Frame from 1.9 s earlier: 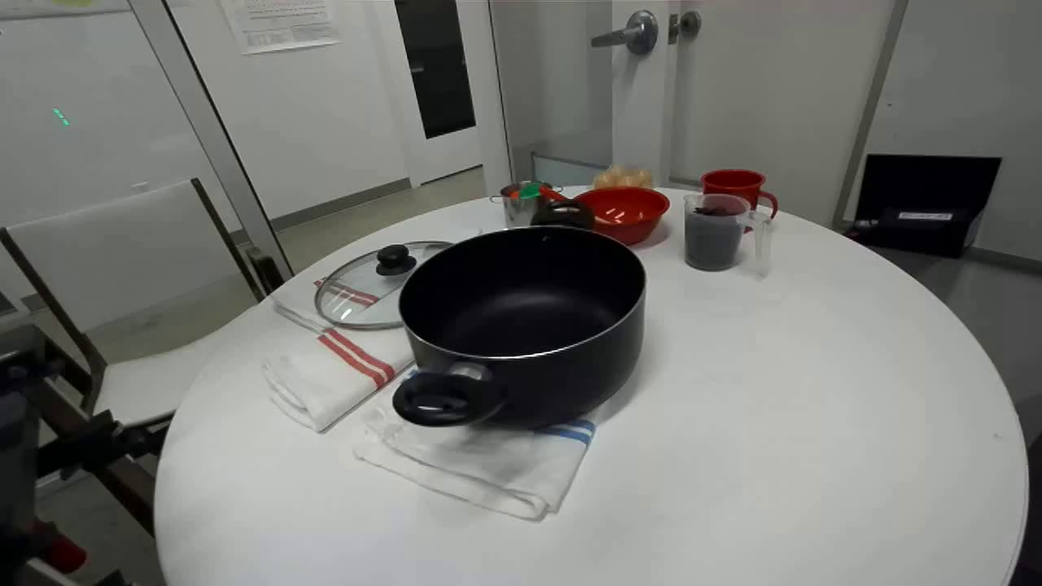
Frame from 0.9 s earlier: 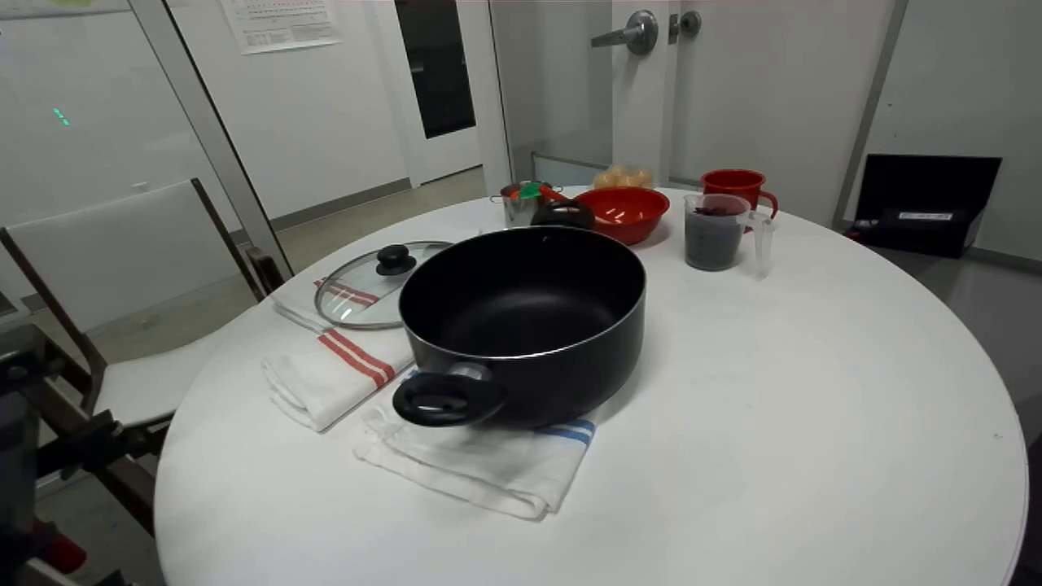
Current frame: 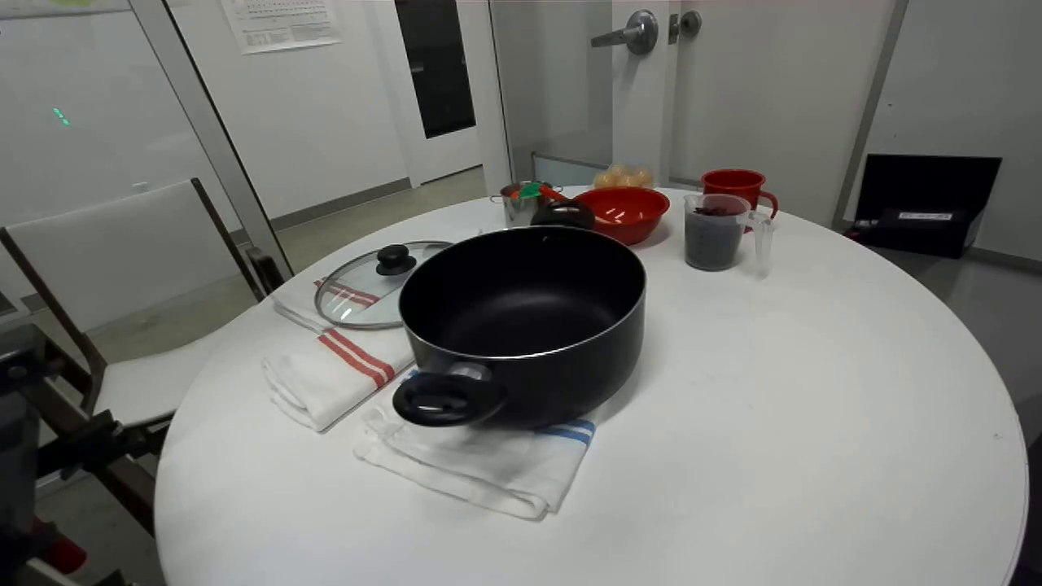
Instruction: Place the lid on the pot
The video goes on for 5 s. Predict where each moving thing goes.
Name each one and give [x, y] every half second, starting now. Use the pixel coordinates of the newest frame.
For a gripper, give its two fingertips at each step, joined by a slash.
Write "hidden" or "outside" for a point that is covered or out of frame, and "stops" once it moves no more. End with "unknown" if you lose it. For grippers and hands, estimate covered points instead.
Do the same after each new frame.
glass pot lid with black knob: [394, 283] [394, 283] [394, 283] [394, 283] [394, 283] [394, 283] [394, 283] [394, 283] [396, 282] [396, 277] [392, 262]
gripper: outside [62, 62]/[32, 71] [242, 160]/[203, 169] [334, 220]/[295, 227] [385, 238]/[348, 241] [404, 246]/[369, 244] [416, 253]/[383, 248] [418, 261]/[386, 255] [410, 261]/[393, 257] [410, 261]/[393, 257] [408, 242]/[391, 238]

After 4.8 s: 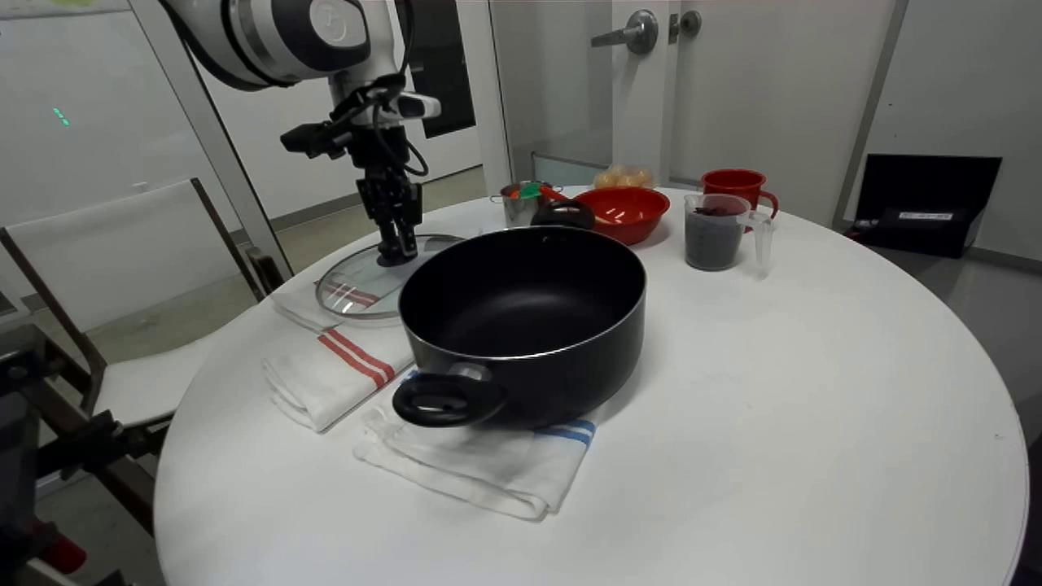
glass pot lid with black knob: [396, 273] [387, 245] [378, 217] [376, 191] [405, 180] [442, 178] [473, 188] [497, 209] [510, 234] [515, 252] [522, 266]
gripper: [409, 254]/[392, 249] [404, 220]/[387, 217] [390, 187]/[373, 185] [385, 164]/[368, 163] [414, 151]/[397, 150] [452, 143]/[435, 143] [484, 149]/[466, 148] [507, 169]/[490, 167] [518, 195]/[502, 190] [526, 221]/[512, 213] [533, 233]/[519, 223]

